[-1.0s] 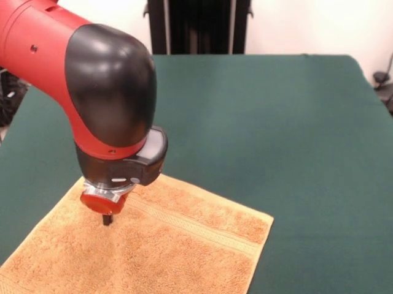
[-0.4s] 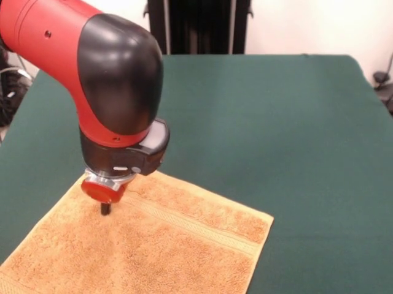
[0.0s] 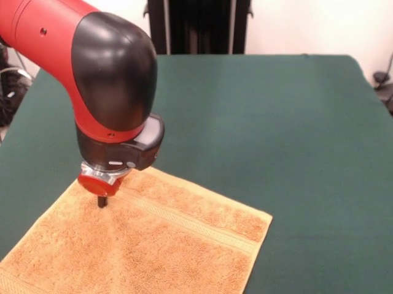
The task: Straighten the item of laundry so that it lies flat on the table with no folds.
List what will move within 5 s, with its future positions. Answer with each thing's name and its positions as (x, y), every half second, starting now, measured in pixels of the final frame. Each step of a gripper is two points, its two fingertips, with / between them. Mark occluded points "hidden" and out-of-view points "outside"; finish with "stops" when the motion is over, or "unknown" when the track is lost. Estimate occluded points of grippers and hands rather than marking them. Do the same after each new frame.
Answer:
orange towel: (120, 262) (119, 256) (118, 254) (118, 254) (118, 253) (117, 246) (115, 234) (113, 220) (111, 204) (110, 192) (109, 184)
gripper: (99, 199)/(110, 179) (98, 184)/(108, 164) (101, 167)/(110, 148) (101, 168)/(110, 148) (101, 168)/(110, 148) (102, 166)/(111, 146) (100, 156)/(110, 137) (97, 149)/(107, 130) (93, 139)/(103, 121) (91, 127)/(100, 110) (89, 122)/(98, 105)

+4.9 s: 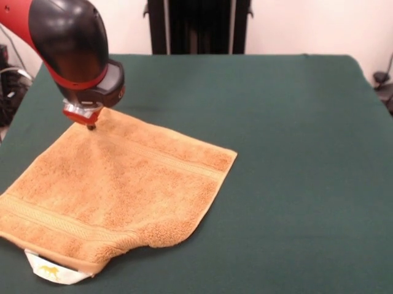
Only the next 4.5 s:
orange towel: (109, 186) (108, 176) (107, 173) (107, 170) (106, 156) stops
gripper: (89, 122)/(98, 104) (88, 116)/(96, 99) (88, 114)/(96, 96) (87, 112)/(96, 95) (86, 102)/(93, 85) stops

